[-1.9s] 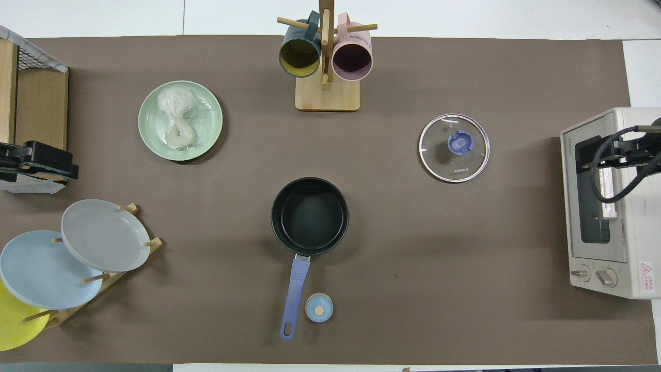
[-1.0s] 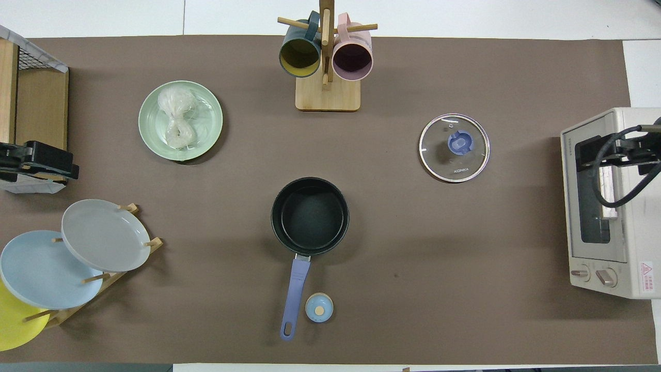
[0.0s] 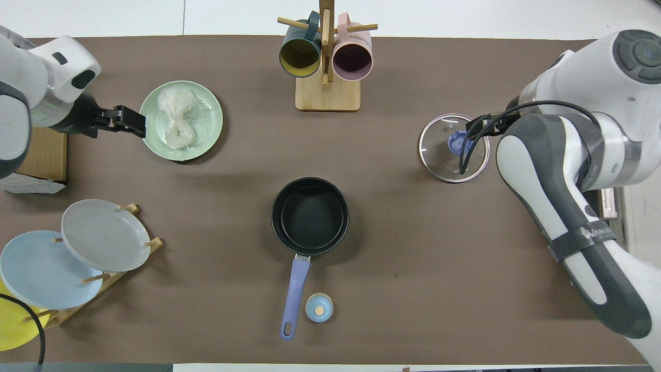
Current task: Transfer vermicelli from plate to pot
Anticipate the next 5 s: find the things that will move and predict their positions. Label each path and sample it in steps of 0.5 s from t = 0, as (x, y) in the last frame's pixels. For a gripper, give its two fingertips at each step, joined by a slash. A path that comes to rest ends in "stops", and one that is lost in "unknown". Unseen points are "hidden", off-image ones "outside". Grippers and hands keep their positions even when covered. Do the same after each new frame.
white vermicelli bundle: (178, 117) (178, 117) (178, 117) (178, 117) (181, 117) (271, 196) (304, 216) (311, 215) (307, 215) (307, 215) hidden
glass lid with blue knob: (453, 148) (453, 148) (453, 148) (453, 148) (453, 148) (454, 148) (453, 144) (454, 141) (412, 153) (334, 196) hidden
robot's left gripper: (138, 130)/(93, 131) (193, 120)/(157, 119) (191, 114)/(156, 111) (182, 113)/(172, 112) (184, 114)/(173, 115) (270, 186)/(257, 186) (306, 209)/(295, 210) (312, 204)/(296, 205) (265, 170)/(219, 174) (123, 159)/(68, 162) (116, 166)/(58, 169)
robot's right gripper: (514, 131)/(473, 135) (486, 136)/(449, 140) (476, 133)/(440, 140) (476, 136)/(441, 143) (473, 138)/(442, 145) (469, 140)/(446, 145) (470, 135)/(446, 141) (470, 132)/(442, 138) (431, 142)/(402, 147) (362, 176)/(331, 175) (327, 194)/(299, 192)

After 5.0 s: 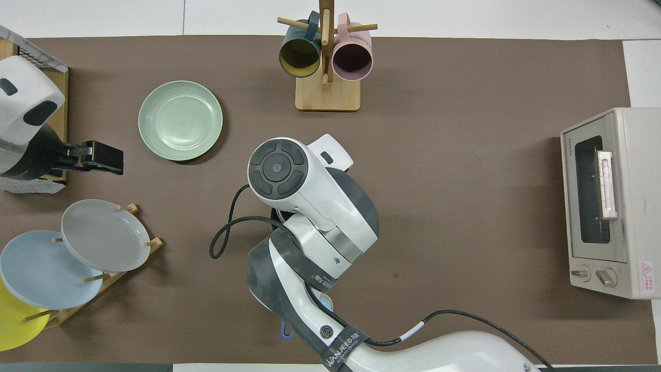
robot's left gripper: (116, 166)/(58, 169) (99, 174)/(39, 180) (96, 177)/(37, 184) (93, 175)/(34, 183) (94, 174)/(36, 182) (92, 173)/(34, 179) (92, 173)/(34, 179) (92, 173)/(34, 178) (90, 170)/(32, 175) stops
robot's right gripper: (327, 194)/(299, 192) (320, 202)/(292, 200) (318, 207)/(290, 204) (318, 211)/(290, 208) (325, 217)/(297, 213) (321, 215)/(293, 212) (322, 215)/(294, 211) (331, 213)/(290, 207) (416, 169)/(371, 164) (555, 158)/(501, 156) (611, 166)/(553, 163)

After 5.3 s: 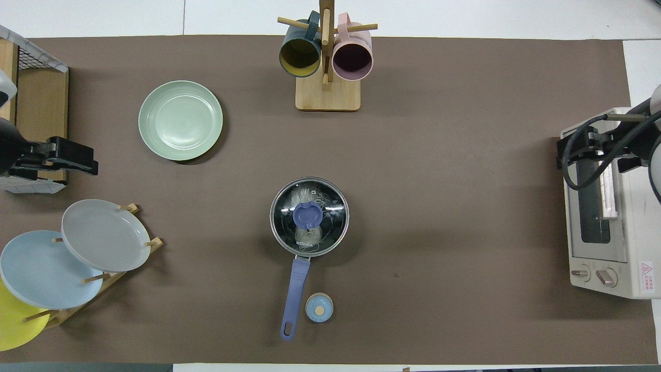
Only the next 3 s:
robot's right gripper: (618, 166)/(560, 163) (619, 166)/(560, 163) (624, 176)/(565, 173) (625, 169)/(566, 167) (638, 170)/(579, 166) stops

